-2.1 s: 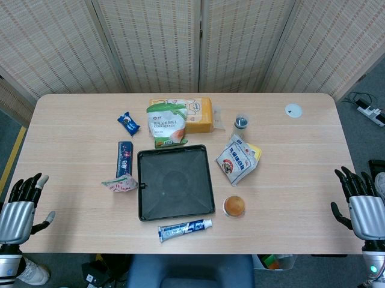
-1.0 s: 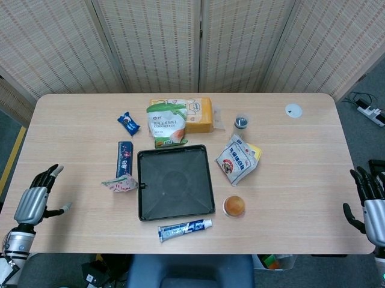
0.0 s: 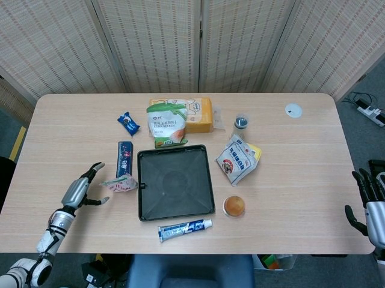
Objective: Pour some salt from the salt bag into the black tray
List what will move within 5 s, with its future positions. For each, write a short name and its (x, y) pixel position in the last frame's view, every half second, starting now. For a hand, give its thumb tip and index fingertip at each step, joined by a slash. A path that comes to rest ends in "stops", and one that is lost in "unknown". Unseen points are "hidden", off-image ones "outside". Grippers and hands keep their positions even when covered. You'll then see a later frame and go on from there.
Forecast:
pink and white salt bag: (121, 184) (121, 184) (121, 186) (121, 185) (121, 187) (121, 187) (117, 187) (112, 185) (112, 181) (130, 184) (136, 180)
left robot hand: (108, 198)/(103, 164) (121, 198)/(117, 165) (125, 197)/(124, 168) (124, 195)/(125, 172) (127, 197)/(128, 175) (128, 196)/(129, 179) (122, 195)/(122, 179) (117, 192)/(118, 176) (116, 188)/(121, 173) (132, 188)/(142, 174) (136, 180)/(147, 168)
right robot hand: (347, 206)/(353, 172) (347, 207)/(354, 173) (348, 207)/(354, 173) (348, 206)/(355, 172) (348, 207)/(354, 172) (348, 207)/(355, 173) (348, 207)/(355, 173) (347, 206)/(353, 172) (344, 204)/(349, 169) (343, 201)/(347, 166) (347, 201)/(352, 166)

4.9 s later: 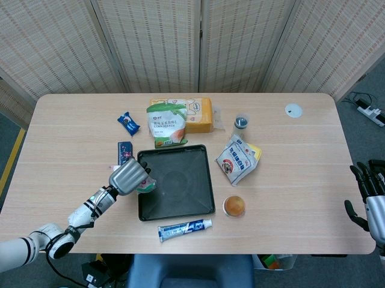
pink and white salt bag: (136, 181) (136, 179) (134, 179) (140, 183) (150, 185) (142, 181) (118, 181) stops
left robot hand: (137, 182)/(147, 169) (131, 171)/(144, 166) (130, 173)/(141, 164) (132, 173)/(145, 166) (145, 179)/(157, 169) (143, 189)/(149, 168) (121, 189)/(125, 170) (117, 190)/(120, 172) (119, 191)/(122, 173) (118, 190)/(127, 160) (112, 187)/(121, 154)
right robot hand: (347, 201)/(351, 166) (348, 202)/(353, 167) (349, 203)/(354, 168) (350, 203)/(356, 168) (350, 203)/(357, 168) (350, 203)/(357, 168) (349, 203)/(354, 168) (351, 204)/(357, 169) stops

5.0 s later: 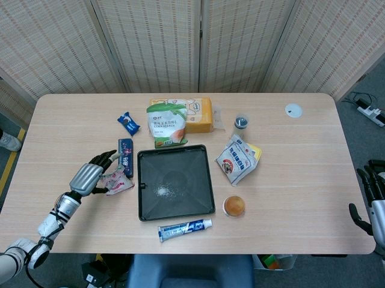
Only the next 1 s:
left robot hand: (112, 187)/(121, 154) (103, 175)/(106, 146) (72, 174)/(68, 145)

